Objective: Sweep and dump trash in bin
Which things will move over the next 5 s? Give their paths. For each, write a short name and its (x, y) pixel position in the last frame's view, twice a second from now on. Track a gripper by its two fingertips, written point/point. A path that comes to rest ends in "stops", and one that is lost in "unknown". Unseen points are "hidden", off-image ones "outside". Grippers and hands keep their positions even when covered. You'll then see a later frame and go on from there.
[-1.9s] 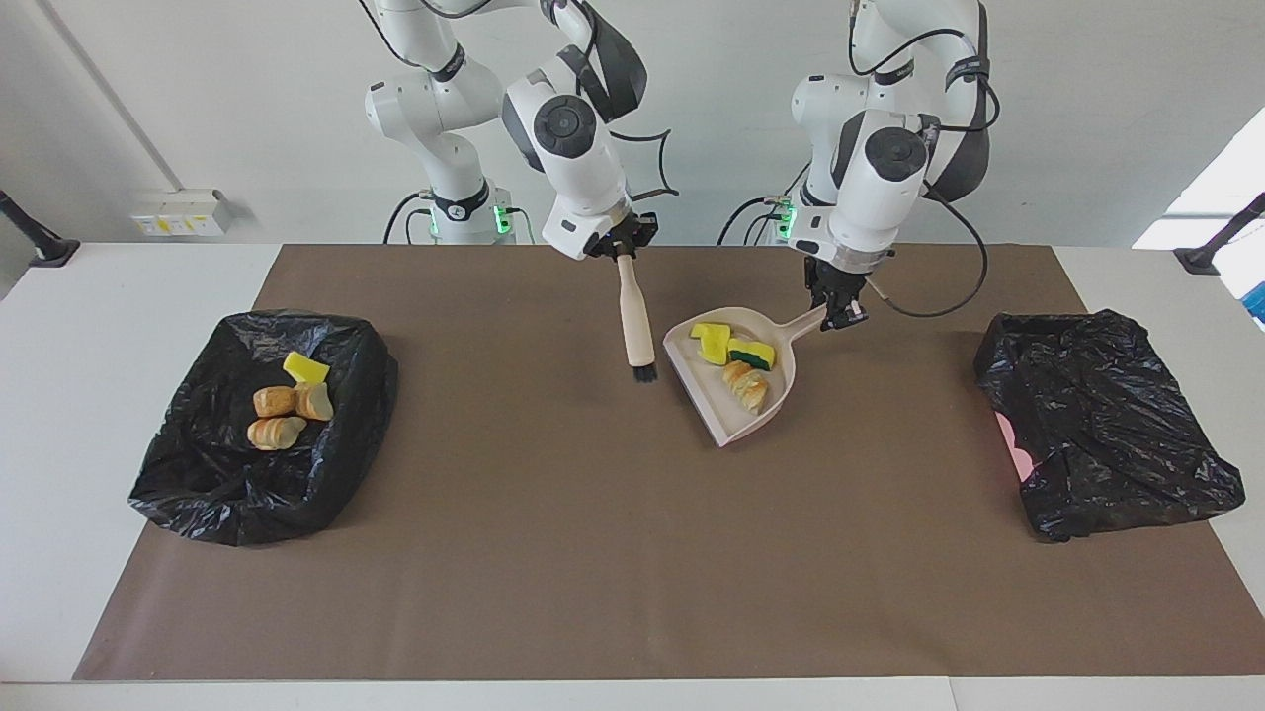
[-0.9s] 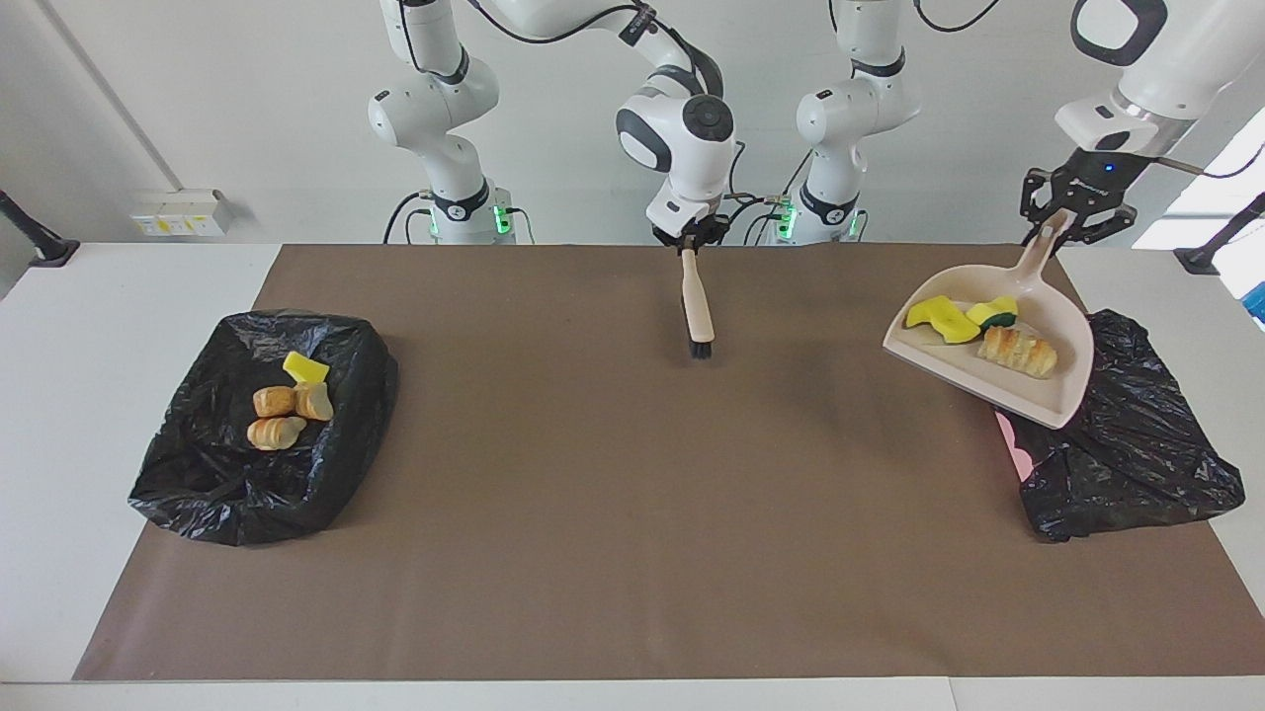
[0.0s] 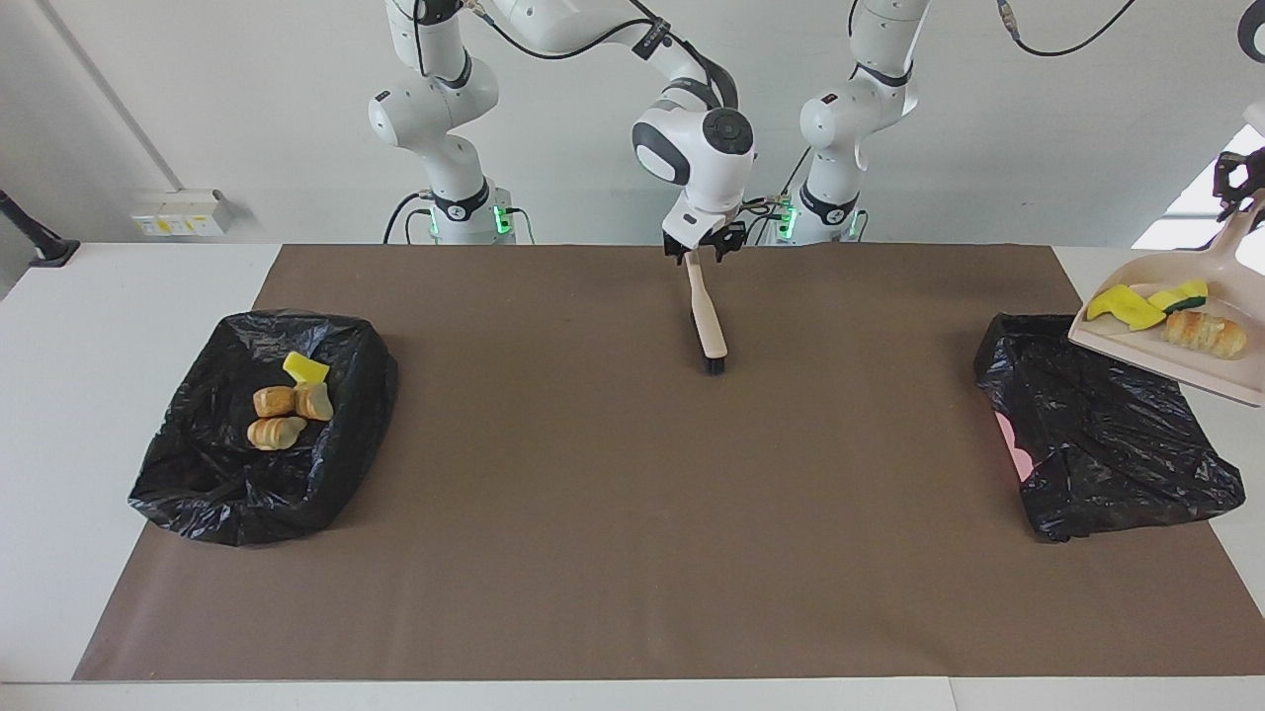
beige dustpan: (1190, 322) (1195, 344) (1184, 357) (1174, 341) (1180, 323) (1098, 346) (1036, 385) (931, 436) (780, 472) (671, 486) (649, 482)
bread roll: (1206, 332) (1193, 363) (1073, 415) (1071, 419) (1075, 419) (1075, 419) hidden (1075, 419) stops
yellow sponge scrap: (1125, 306) (1125, 331) (1075, 364) (1071, 369) (1075, 369) hidden (1075, 369) stops
yellow and green sponge: (1178, 296) (1182, 323) (1130, 368) (1115, 390) (1113, 412) hidden (1113, 413) stops
robot's left gripper: (1229, 218)/(1254, 226) outside (1263, 259)/outside outside outside (1195, 236)/(1220, 248) (1083, 265)/(1111, 272) (902, 322)/(926, 323) (759, 362)/(779, 365) (660, 390)/(679, 394) (650, 389)/(667, 392)
robot's right gripper: (680, 262)/(715, 259) (651, 250)/(703, 247) (582, 240)/(641, 230) (472, 261)/(539, 249) (385, 269)/(456, 269) (310, 272)/(383, 275) (307, 244)/(382, 248) (299, 238)/(373, 243) (268, 235)/(340, 242) stops

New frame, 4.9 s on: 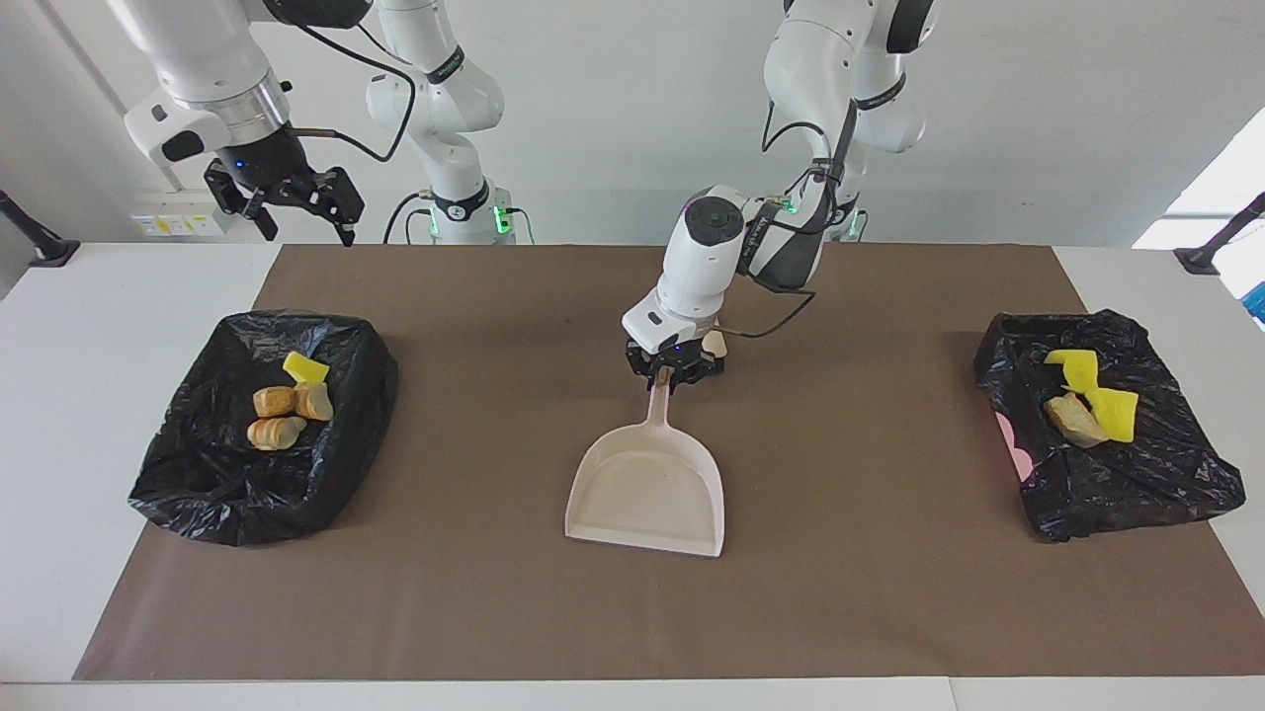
robot's left gripper: (650, 388)/(668, 392) (647, 388)/(686, 389) (732, 374)/(786, 370) (874, 352)/(931, 344) (982, 281)/(1045, 279) (1017, 202)/(1087, 204) (1007, 182)/(1082, 187) (1006, 187)/(1079, 190) (999, 210)/(1069, 210) (1002, 218)/(1071, 217) (1006, 218)/(1075, 217)

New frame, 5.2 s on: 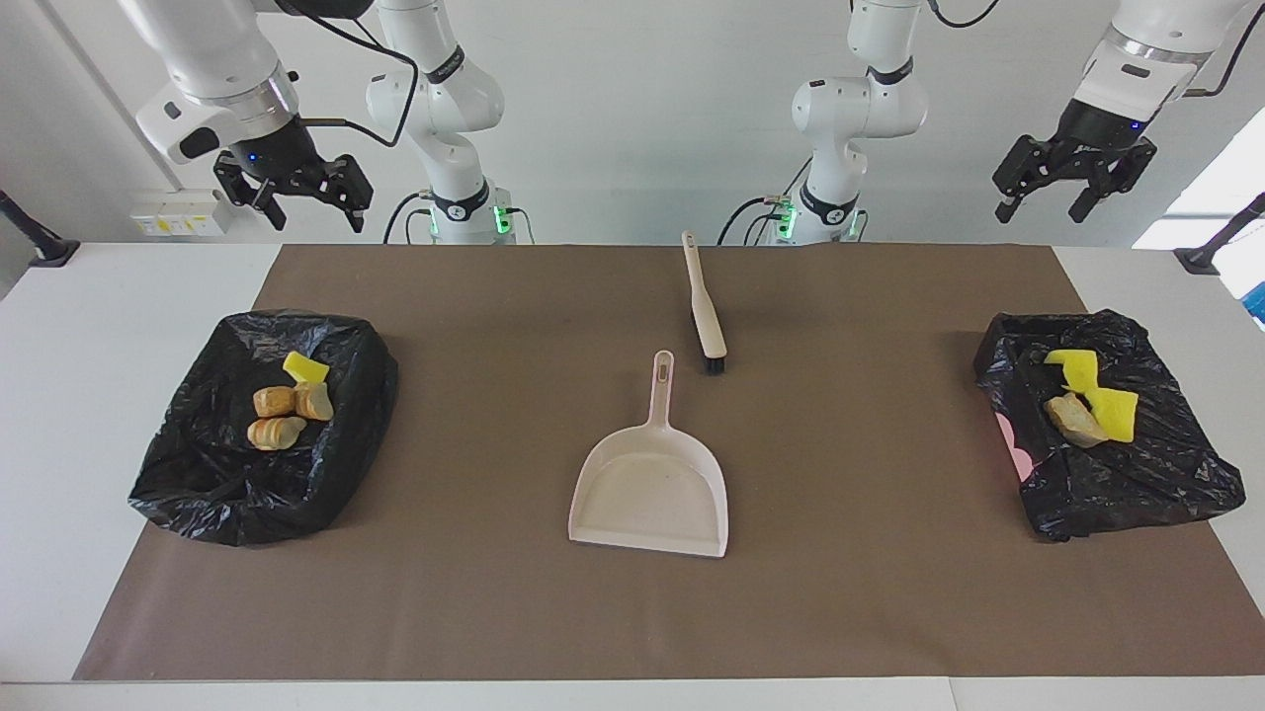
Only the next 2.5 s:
robot's left gripper: (1007, 218)/(1076, 217) (1028, 219)/(1094, 215) (1053, 216)/(1117, 208) (1044, 216)/(1109, 208) (1034, 217)/(1101, 210) (1000, 198)/(1074, 195)

